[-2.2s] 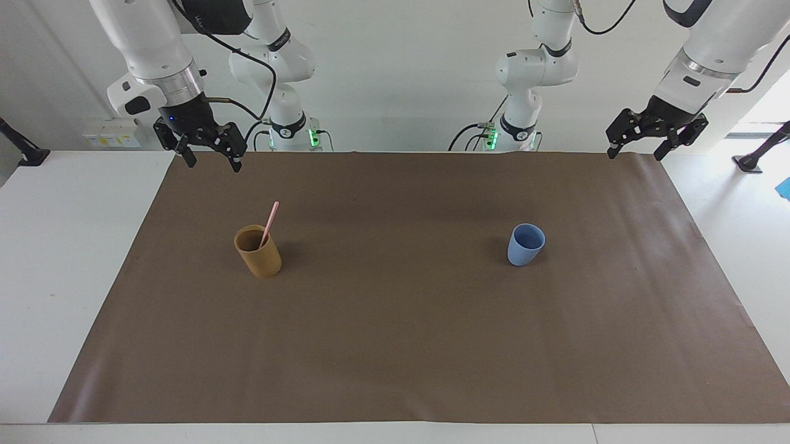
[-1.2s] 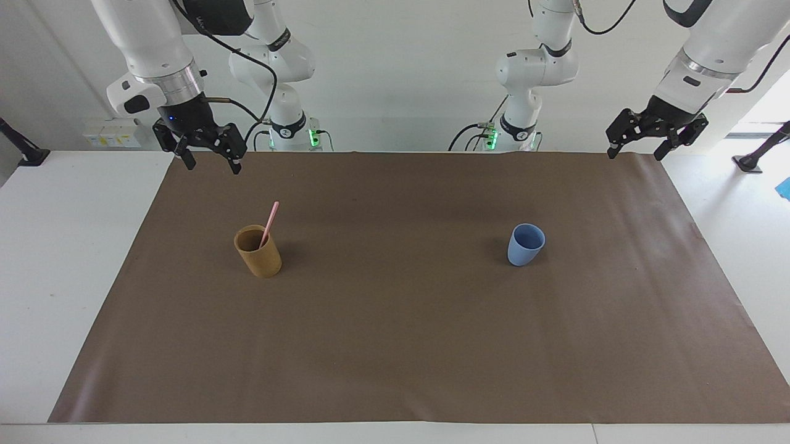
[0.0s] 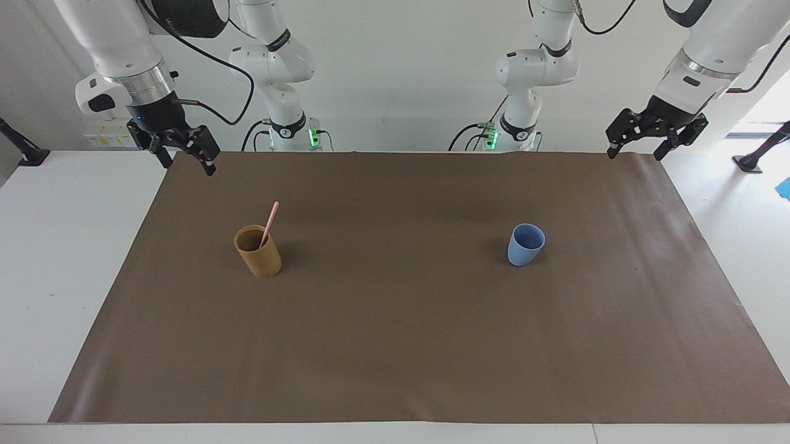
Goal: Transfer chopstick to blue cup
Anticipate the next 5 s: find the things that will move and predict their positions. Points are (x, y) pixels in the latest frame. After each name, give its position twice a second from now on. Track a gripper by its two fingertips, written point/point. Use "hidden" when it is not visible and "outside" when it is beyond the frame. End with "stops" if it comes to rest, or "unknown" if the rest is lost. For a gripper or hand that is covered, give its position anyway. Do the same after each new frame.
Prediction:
pink chopstick: (267, 232) (267, 232) (267, 232) (267, 232) (267, 232) (267, 232) (267, 232) (266, 232) (262, 231) (242, 222) (257, 210)
blue cup: (526, 244) (526, 244) (526, 244) (526, 244) (525, 243) (492, 232) (417, 224) (404, 234) (397, 234) stops
robot's left gripper: (614, 155)/(658, 156) (587, 192)/(627, 193) (542, 222)/(577, 221) (524, 236)/(556, 236) (536, 239)/(542, 239) (507, 230)/(509, 230) (429, 222)/(431, 222) (417, 232)/(418, 233) (408, 233)/(425, 234) (469, 226)/(506, 226) (560, 221)/(599, 224)
robot's right gripper: (172, 165)/(212, 172) (173, 166)/(213, 173) (192, 185)/(236, 191) (211, 200)/(253, 209) (247, 207)/(287, 217) (268, 206)/(279, 209) (271, 212)/(280, 213) (271, 212)/(280, 213) (266, 208)/(270, 209) (236, 188)/(241, 189) (248, 173)/(252, 174)

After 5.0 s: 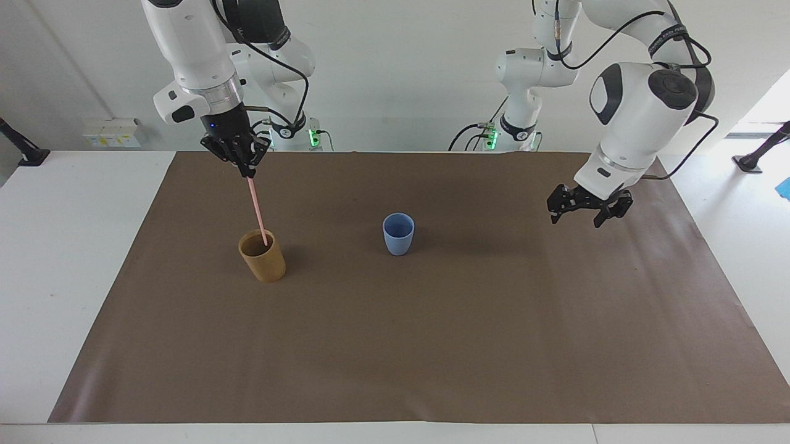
pink chopstick: (257, 210) (260, 201) (247, 195) (278, 188) (332, 190) (379, 200) (382, 195) (400, 193) (400, 205) (397, 215) (393, 217)
robot's left gripper: (559, 221)/(598, 224) (587, 186)/(631, 191) (599, 161)/(645, 165) (602, 163)/(646, 166) (601, 163)/(646, 166) (606, 156)/(651, 160) stops
robot's right gripper: (247, 174)/(251, 174) (249, 165)/(253, 167) (240, 162)/(244, 163) (270, 154)/(274, 156) (324, 158)/(326, 160) (374, 169)/(376, 172) (377, 163)/(379, 166) (394, 163)/(397, 165) (392, 176)/(395, 178) (390, 188)/(393, 190) (383, 183)/(399, 191)

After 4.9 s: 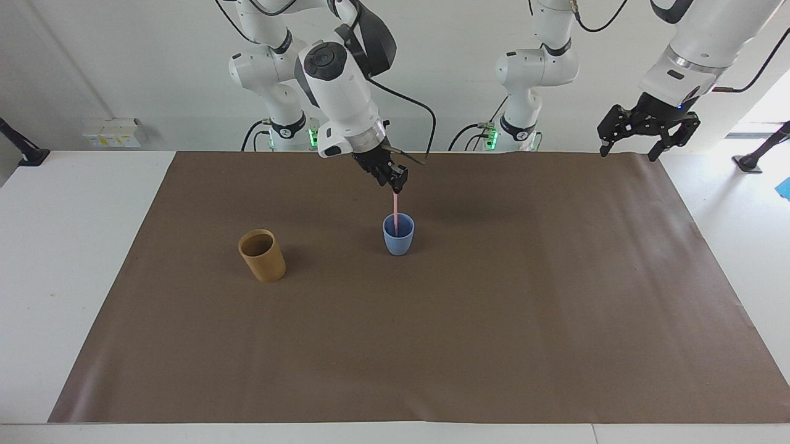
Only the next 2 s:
pink chopstick: (396, 216) (384, 218) stops
robot's right gripper: (384, 184)/(398, 191) (376, 183)/(401, 194) (336, 195)/(371, 204) (263, 177)/(304, 178) (212, 152)/(257, 152)

